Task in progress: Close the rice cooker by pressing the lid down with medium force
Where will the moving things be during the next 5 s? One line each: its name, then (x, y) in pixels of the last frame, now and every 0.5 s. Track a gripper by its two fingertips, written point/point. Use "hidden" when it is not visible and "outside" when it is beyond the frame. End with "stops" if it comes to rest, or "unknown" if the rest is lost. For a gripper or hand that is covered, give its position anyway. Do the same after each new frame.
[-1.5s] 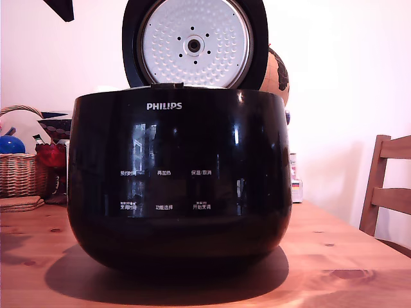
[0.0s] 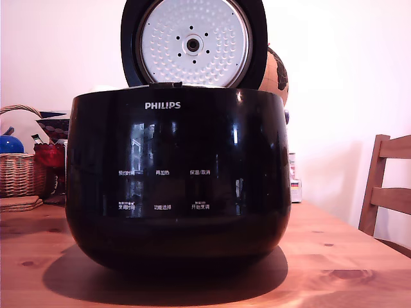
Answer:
black rice cooker lid: (194, 39) (194, 39) (190, 39) (184, 40) (183, 42) (182, 48) (181, 52) (181, 63) (181, 66) (182, 69) (182, 69)
black robot gripper: outside (170, 13)/(177, 12) (170, 19)/(177, 18) (167, 19)/(173, 18) (166, 21)/(172, 20) (159, 35)/(166, 34) (151, 37)/(157, 36) (137, 52)/(142, 50) (143, 54)/(148, 53) stops

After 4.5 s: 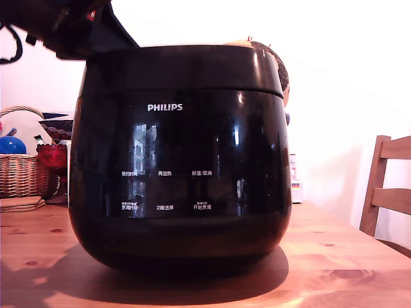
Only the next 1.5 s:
black robot gripper: (141, 55)/(146, 53) (141, 52)/(146, 51) (137, 47)/(143, 45) outside

